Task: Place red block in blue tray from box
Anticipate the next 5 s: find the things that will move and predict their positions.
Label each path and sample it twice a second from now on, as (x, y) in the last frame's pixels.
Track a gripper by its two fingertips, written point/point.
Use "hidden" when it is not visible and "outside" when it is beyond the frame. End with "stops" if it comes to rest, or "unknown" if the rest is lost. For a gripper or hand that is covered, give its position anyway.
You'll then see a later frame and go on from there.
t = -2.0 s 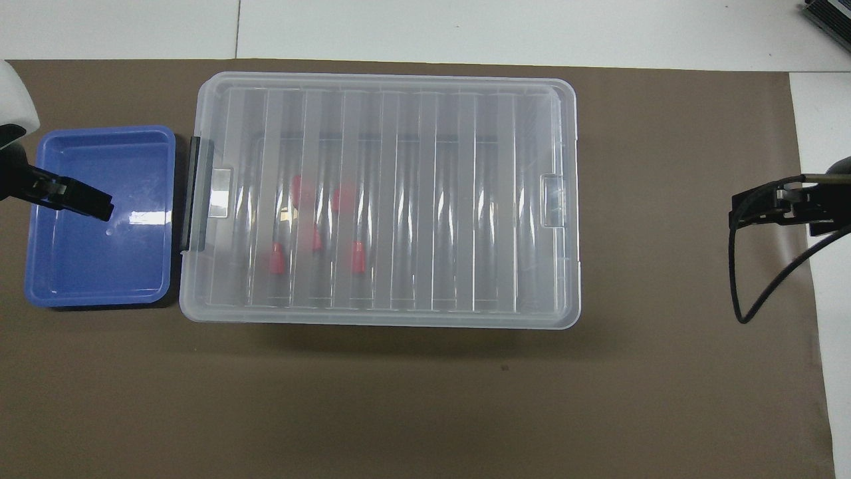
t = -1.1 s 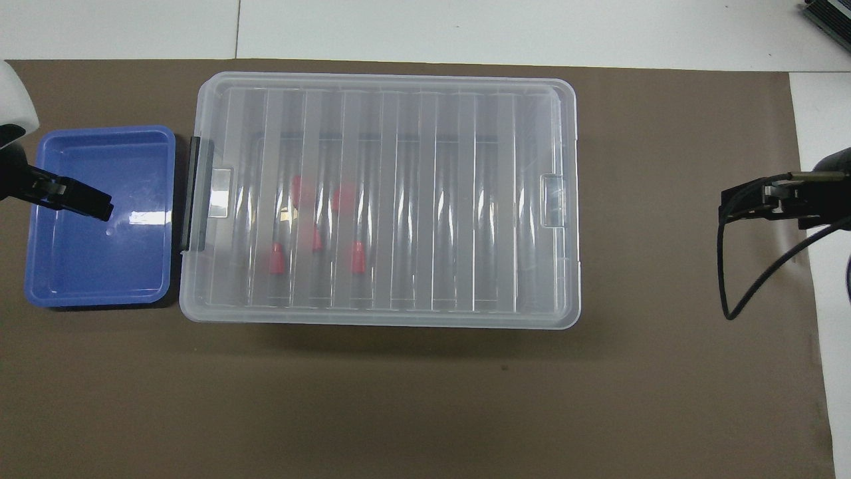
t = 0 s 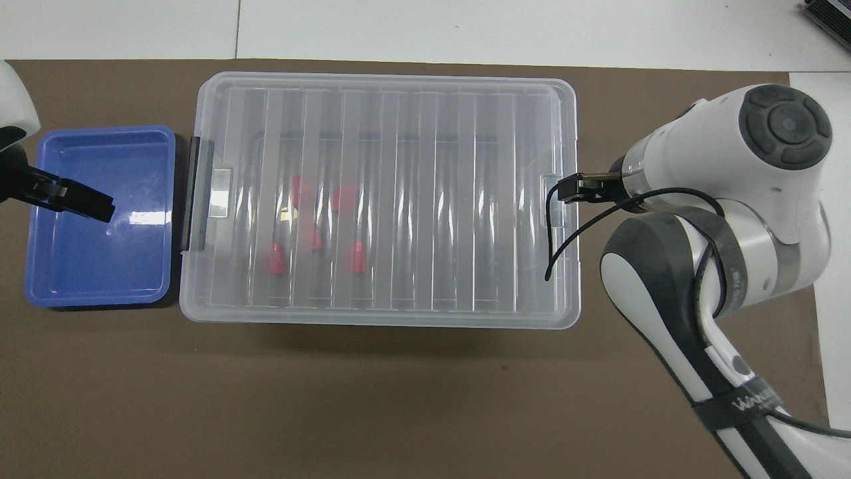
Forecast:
clear plastic box lid: (384, 198) (385, 198) (395, 198) (436, 199) (481, 200) (521, 201) (544, 202) stops
robot's left gripper: (104, 211)/(32, 193) (146, 199)/(71, 196) (227, 208)/(154, 212) (232, 213)/(162, 219) (250, 188)/(188, 195) (267, 171)/(210, 178) (282, 150)/(229, 157) (298, 156)/(249, 164) (316, 178)/(271, 191) (316, 188)/(272, 199) (319, 191)/(276, 201)
robot's right gripper: (627, 198)/(571, 196) (620, 204)/(566, 203) (628, 207)/(573, 208) (673, 201)/(619, 208) (712, 200)/(661, 216) (752, 197)/(706, 223) (771, 197)/(725, 225) (775, 194)/(728, 222) (796, 213)/(736, 225) (776, 222)/(708, 216) (806, 231)/(732, 223)

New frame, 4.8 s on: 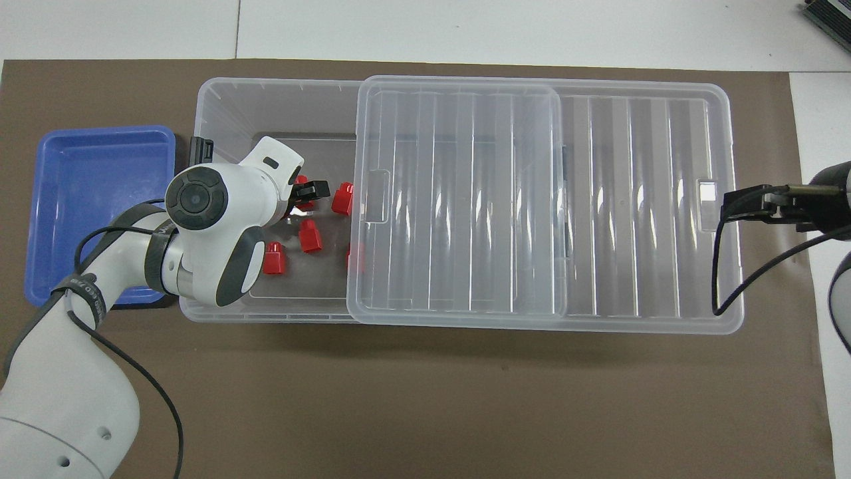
clear plastic box lid: (544, 202) (544, 202) (544, 202) (544, 202) (544, 202) (544, 202) (544, 202) (544, 202) (544, 202) (541, 202) (517, 202)
red block: (302, 193) (302, 193) (302, 193) (302, 193) (298, 186) (263, 169) (197, 165) (112, 162) (77, 166) (83, 181) (97, 199)
robot's left gripper: (317, 190)/(273, 200) (322, 191)/(279, 201) (320, 191)/(283, 200) (310, 192)/(295, 195) (307, 186)/(291, 190) (281, 164)/(262, 168) (210, 165)/(188, 169) (123, 163)/(101, 163) (64, 166)/(43, 163) (97, 188)/(77, 185) (108, 204)/(89, 202)
robot's right gripper: (798, 223)/(727, 214) (808, 230)/(733, 222) (801, 232)/(726, 224) (801, 232)/(726, 225) (802, 232)/(727, 225) (803, 231)/(728, 224) (811, 216)/(744, 208) (783, 197)/(759, 194) (750, 185)/(750, 185) (739, 185)/(739, 185) (711, 182)/(710, 182)

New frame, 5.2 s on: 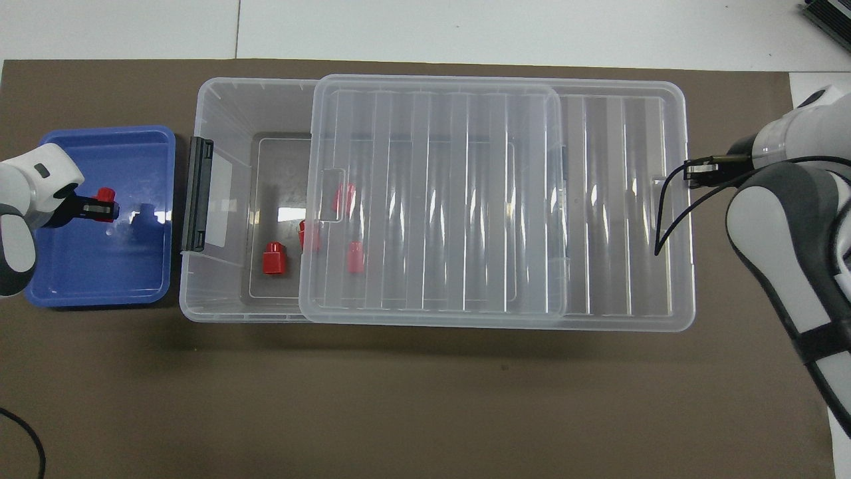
clear plastic box lid: (497, 201) (445, 199) (409, 198) (388, 198) stops
robot's left gripper: (113, 210)/(94, 208) (114, 213)/(97, 212) (119, 214)/(101, 213) (125, 216)/(97, 214) (118, 211)/(90, 208) (85, 205)/(55, 202) (33, 194)/outside (50, 197)/outside (89, 187)/(20, 178) (88, 201)/(19, 192) (85, 219)/(15, 209)
robot's right gripper: (688, 181)/(688, 181) (640, 184)/(640, 184) (604, 190)/(603, 190) (588, 194)/(588, 194) (593, 195)/(593, 195) (651, 204)/(650, 204) (738, 216)/(692, 209) (801, 213)/(730, 200) (815, 225)/(740, 213) (804, 225)/(728, 215) (802, 226)/(726, 216)

